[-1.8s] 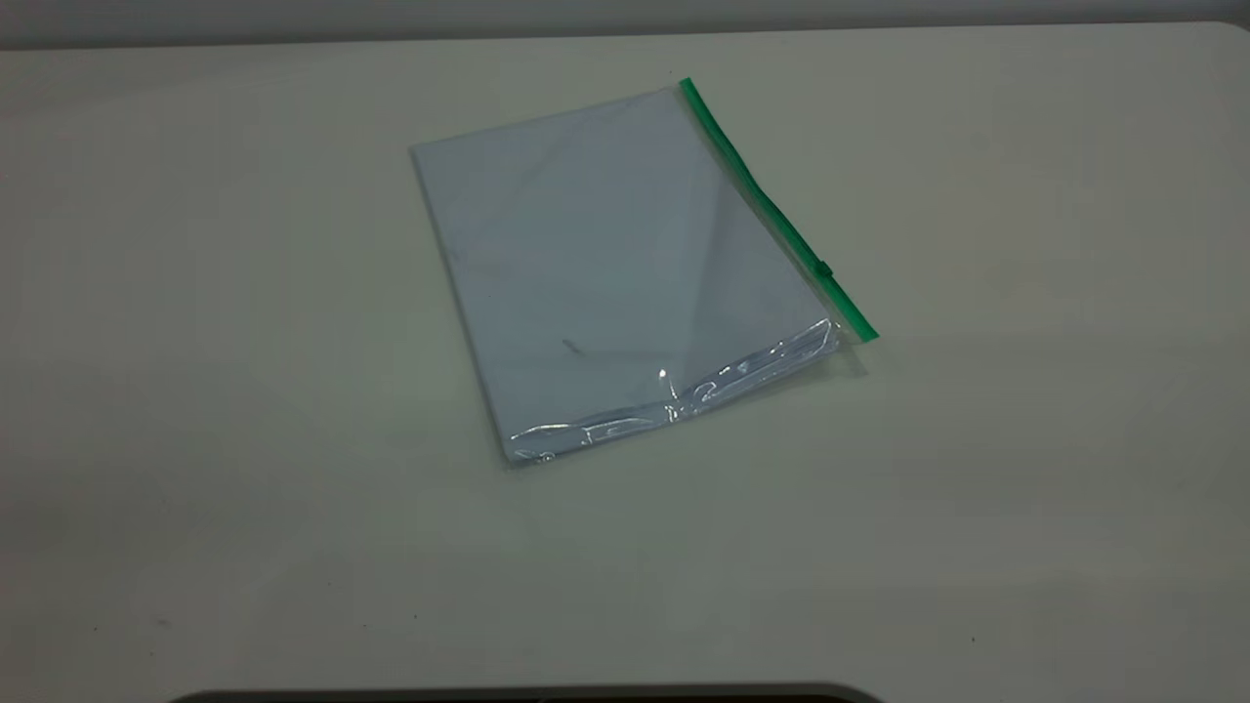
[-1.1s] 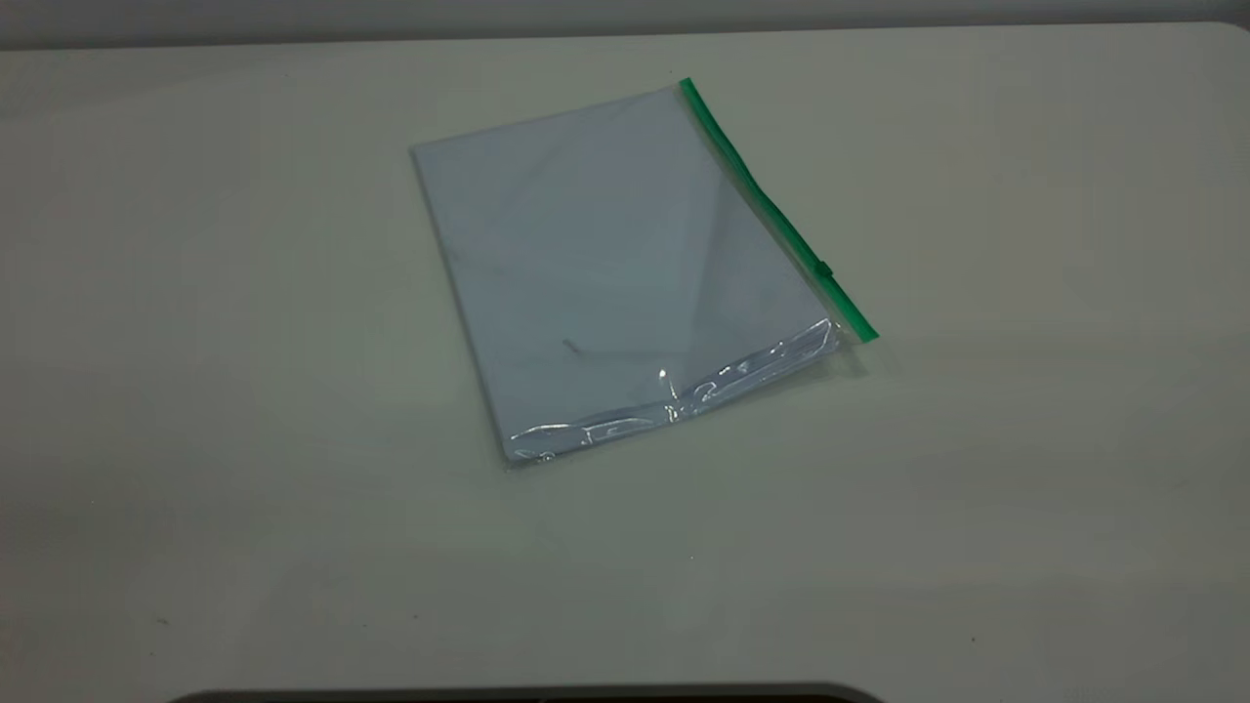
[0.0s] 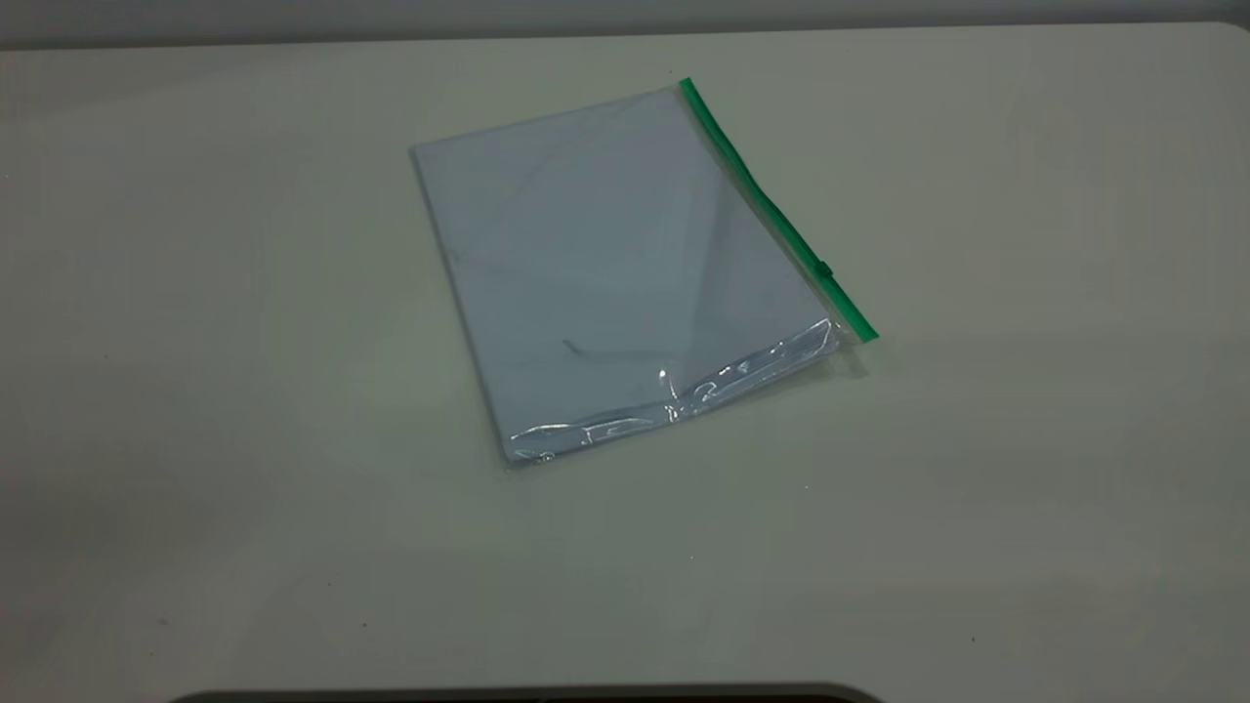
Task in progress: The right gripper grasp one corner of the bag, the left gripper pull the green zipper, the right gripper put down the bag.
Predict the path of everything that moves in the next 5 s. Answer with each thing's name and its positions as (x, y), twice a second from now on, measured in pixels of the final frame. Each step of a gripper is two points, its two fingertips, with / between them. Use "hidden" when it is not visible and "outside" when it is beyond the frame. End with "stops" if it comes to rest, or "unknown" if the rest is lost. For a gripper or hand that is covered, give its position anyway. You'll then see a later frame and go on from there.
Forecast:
clear plastic bag with green zip: (621, 273) (621, 273) (621, 273) (621, 273) (621, 273) (621, 273) (618, 274) (615, 275) (613, 275) (598, 252) (581, 241)
green zipper slider: (822, 269) (822, 269) (822, 269) (822, 269) (822, 269) (822, 269) (818, 264) (814, 260) (807, 232) (722, 135) (709, 70)
robot's right gripper: outside outside outside (1035, 228)/(1110, 263) (890, 292)/(942, 324) (835, 305)/(877, 339) (806, 306)/(845, 339) (801, 315)/(822, 332) (806, 319)/(808, 321) (769, 195)/(772, 196) (777, 163)/(779, 163)

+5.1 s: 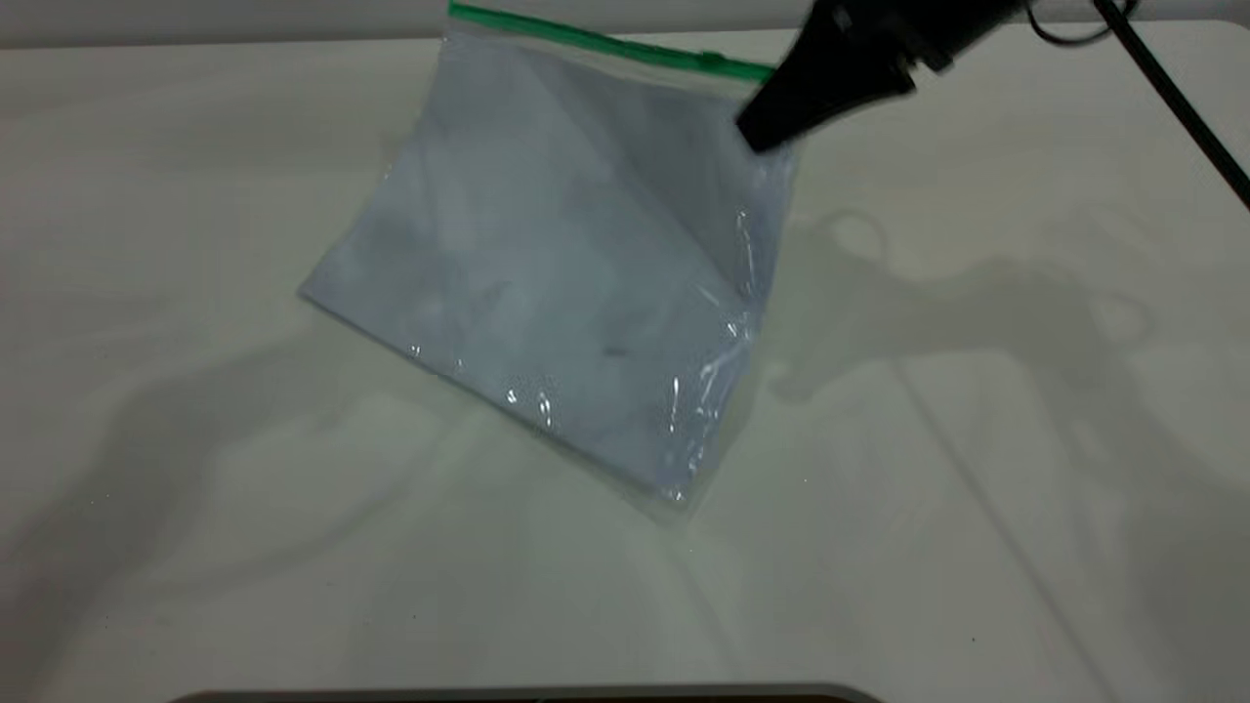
clear plastic bag with green zip: (578, 240) (568, 227) (557, 214) (559, 214) (564, 219) (568, 222) (570, 226) (581, 231) (596, 237) (613, 245) (631, 254)
green zipper slider: (711, 61) (681, 36) (652, 12) (649, 13) (654, 23) (658, 28) (661, 32) (662, 36) (661, 40) (659, 47) (642, 65)
robot's left gripper: outside outside outside outside outside/(686, 13) outside/(678, 18) (669, 12)/(677, 35) (678, 18)/(681, 24) (678, 19)/(680, 24) (660, 26)/(663, 32) (643, 43)/(646, 49)
robot's right gripper: (767, 137)/(769, 136) (709, 73)/(711, 73) (711, 75)/(712, 75) (714, 83)/(716, 83) (721, 89)/(722, 89) (725, 92)/(727, 92) (727, 94)/(728, 94) (727, 94)/(728, 94) (747, 83)/(749, 83) (763, 65)/(765, 65) (766, 63)/(768, 63)

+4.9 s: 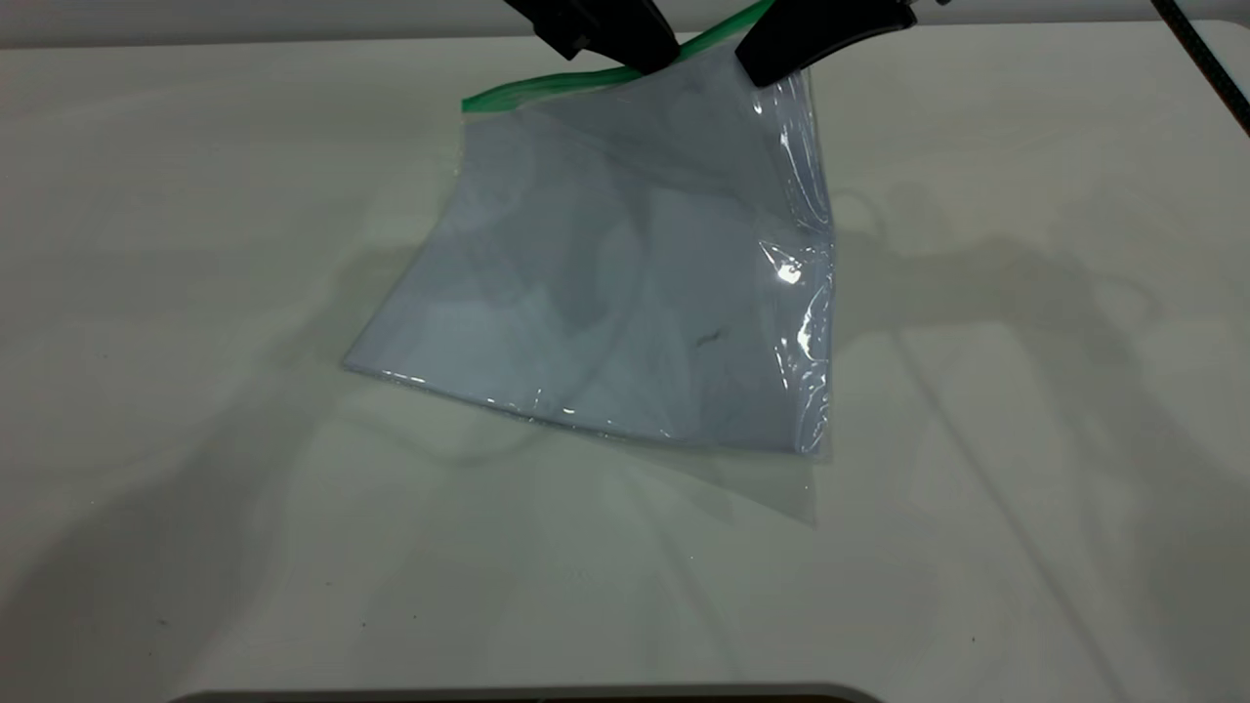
clear plastic bag with green zip: (635, 258) (610, 237) (623, 227) (617, 225) (613, 225) (613, 225) (618, 250) (623, 277) (627, 299) stops
green zipper slider: (652, 66) (585, 61) (482, 76) (416, 75) (363, 76) (356, 82) (392, 105) (429, 130) (461, 150) stops
robot's left gripper: (652, 45)/(654, 51) (580, 38)/(583, 44) (475, 54)/(478, 61) (396, 50)/(400, 57) (365, 47)/(370, 54) (352, 55)/(358, 62) outside/(410, 5) outside outside outside outside
robot's right gripper: (767, 64)/(769, 64) (761, 52)/(762, 52) (797, 34)/(799, 34) (799, 33)/(801, 33) (801, 34)/(802, 34) (801, 34)/(803, 34) (818, 41)/(820, 41) (797, 103)/(808, 103) outside outside outside

